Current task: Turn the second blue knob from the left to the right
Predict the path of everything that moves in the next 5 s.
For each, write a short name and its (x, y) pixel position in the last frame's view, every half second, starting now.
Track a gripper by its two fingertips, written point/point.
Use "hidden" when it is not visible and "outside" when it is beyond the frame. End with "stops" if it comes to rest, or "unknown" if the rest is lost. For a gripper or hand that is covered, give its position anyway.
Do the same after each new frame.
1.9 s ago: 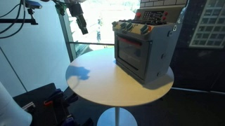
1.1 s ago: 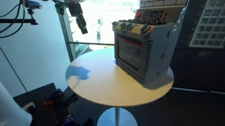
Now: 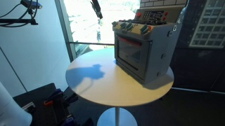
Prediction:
gripper: (102, 18)/(100, 18) (111, 17)/(110, 15) (115, 18)/(115, 15) (118, 18)/(118, 15) (123, 22)/(123, 17) (122, 24)/(123, 19) (122, 26)/(123, 20) (122, 26)/(123, 20) (123, 27)/(124, 23) (124, 25)/(124, 24) (124, 25)/(124, 24)

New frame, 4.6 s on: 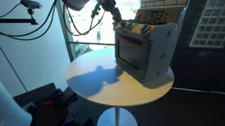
gripper: (124, 25)/(124, 24) (124, 25)/(124, 24) (124, 25)/(124, 24) (124, 25)/(124, 24) (123, 25)/(124, 24) (124, 25)/(124, 24) (123, 25)/(124, 24) (123, 26)/(124, 24) (122, 28)/(126, 24) (119, 30)/(126, 20) (117, 28)/(122, 19)

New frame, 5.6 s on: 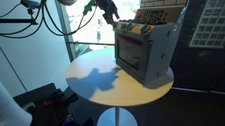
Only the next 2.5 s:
gripper: (116, 28)/(119, 20) (114, 26)/(115, 20) (108, 23)/(107, 20) (102, 18)/(100, 17) (94, 13)/(93, 13) (89, 9)/(88, 10)

